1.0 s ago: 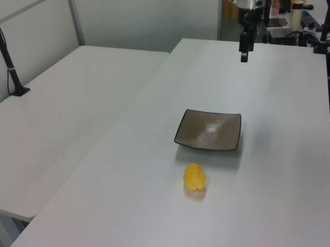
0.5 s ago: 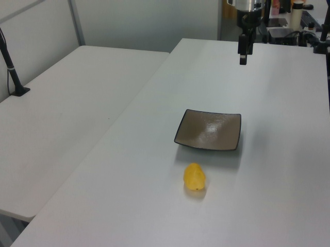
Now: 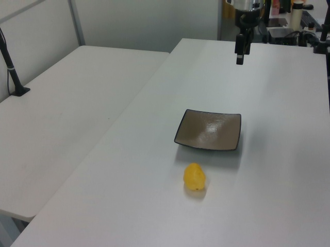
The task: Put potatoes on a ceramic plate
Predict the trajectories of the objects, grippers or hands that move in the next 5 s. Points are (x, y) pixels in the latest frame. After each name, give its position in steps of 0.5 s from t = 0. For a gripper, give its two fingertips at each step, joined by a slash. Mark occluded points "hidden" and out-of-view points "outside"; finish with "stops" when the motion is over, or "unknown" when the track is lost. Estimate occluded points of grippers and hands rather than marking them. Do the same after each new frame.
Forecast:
yellow potato: (194, 177) (194, 177) (194, 177) (194, 177) (194, 177) (194, 177) (195, 177) (192, 168) (190, 150) (195, 136) (192, 130)
gripper: (247, 55)/(240, 65) (241, 59)/(226, 64) (228, 81)/(206, 82) (214, 113)/(187, 109) (212, 150)/(185, 149) (210, 169)/(183, 170) (204, 182)/(185, 184) (199, 176)/(181, 178) (194, 152)/(177, 154) (200, 137)/(184, 141) (201, 130)/(182, 134)

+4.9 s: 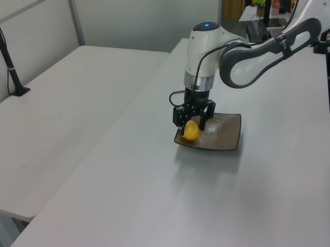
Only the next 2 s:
yellow potato: (191, 130) (200, 131) (206, 131) stops
gripper: (201, 130)/(182, 134) (208, 122)/(190, 130) (221, 107)/(210, 120) (234, 83)/(225, 96) (249, 61)/(240, 70)

